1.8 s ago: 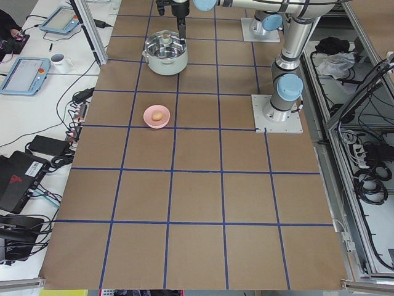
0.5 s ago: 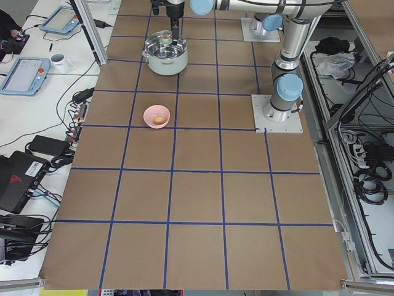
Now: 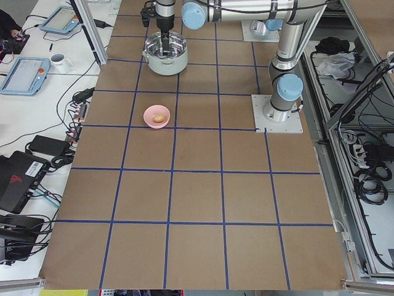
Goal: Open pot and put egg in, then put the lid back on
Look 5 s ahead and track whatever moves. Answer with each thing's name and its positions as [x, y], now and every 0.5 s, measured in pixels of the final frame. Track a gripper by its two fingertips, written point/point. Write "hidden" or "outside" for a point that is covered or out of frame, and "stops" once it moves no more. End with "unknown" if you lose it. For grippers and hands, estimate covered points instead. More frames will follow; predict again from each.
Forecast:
glass pot lid: [166, 44] [166, 44] [166, 44] [166, 44] [166, 44] [166, 40] [168, 32] [171, 20] [174, 5] [175, 0] [176, 0]
robot's left gripper: [164, 57]/[164, 45] [155, 81]/[155, 67] [147, 102]/[148, 88] [151, 114]/[154, 100] [156, 118]/[159, 104] [157, 119]/[160, 106] [157, 122]/[159, 109] [157, 124]/[160, 110] stops
robot's right gripper: [170, 10]/[171, 2] [163, 27]/[164, 19] [161, 36]/[163, 28] [162, 39]/[163, 31] [163, 42]/[164, 34] [163, 42]/[164, 38] [166, 33]/[166, 29] [169, 15]/[169, 11] outside outside outside

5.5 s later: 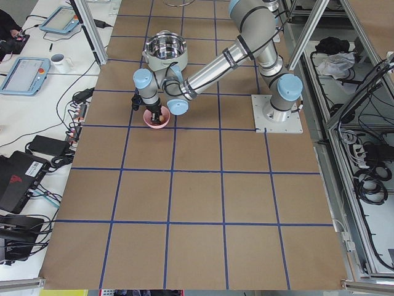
brown egg: [159, 118] [159, 103] [159, 87] [159, 71] [161, 51] [164, 52] [166, 53] stops
glass pot lid: [177, 0] [177, 0] [177, 0] [177, 0] [177, 0] [177, 0] [177, 0] [177, 0] [176, 3] [175, 9] [174, 15]
robot's left gripper: [159, 123]/[160, 116] [158, 119]/[159, 112] [161, 102]/[161, 95] [161, 70]/[160, 63] [162, 51]/[160, 44] [166, 52]/[165, 46] [168, 57]/[167, 51] [169, 57]/[167, 48] [171, 47]/[169, 36] [184, 36]/[181, 24] [199, 37]/[197, 26]
robot's right gripper: outside outside outside outside outside outside outside outside outside outside [174, 8]/[174, 4]

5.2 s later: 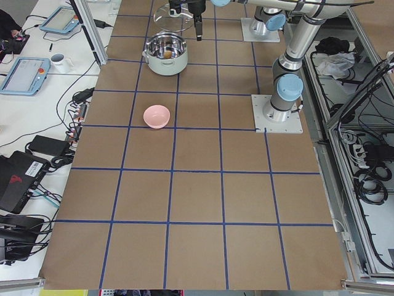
glass pot lid: [174, 17] [172, 26] [170, 34] [169, 39] [168, 41] [167, 42] [166, 43] [164, 43] [165, 43] stops
robot's left gripper: [199, 41]/[197, 29] [195, 49]/[196, 37] stops
robot's right gripper: [173, 14]/[172, 9] [171, 23]/[170, 19] [169, 31]/[168, 27] [169, 36]/[168, 33] [167, 39]/[166, 35] [166, 40]/[165, 37] [165, 40]/[164, 37] [162, 40]/[161, 36] [163, 41]/[162, 38] [164, 40]/[163, 36] [167, 40]/[166, 37]

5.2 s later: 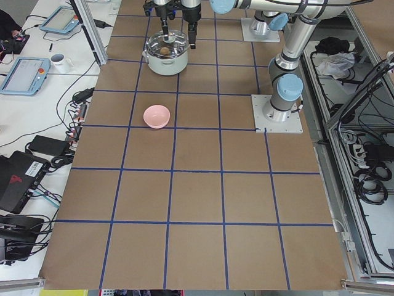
robot's right gripper: [167, 41]/[167, 37] [166, 40]/[165, 36] [165, 41]/[165, 37] [164, 40]/[163, 36] [163, 41]/[162, 37] [163, 42]/[162, 38] [164, 42]/[164, 38] [165, 41]/[164, 37] [166, 34]/[164, 27] [171, 10]/[170, 2] outside

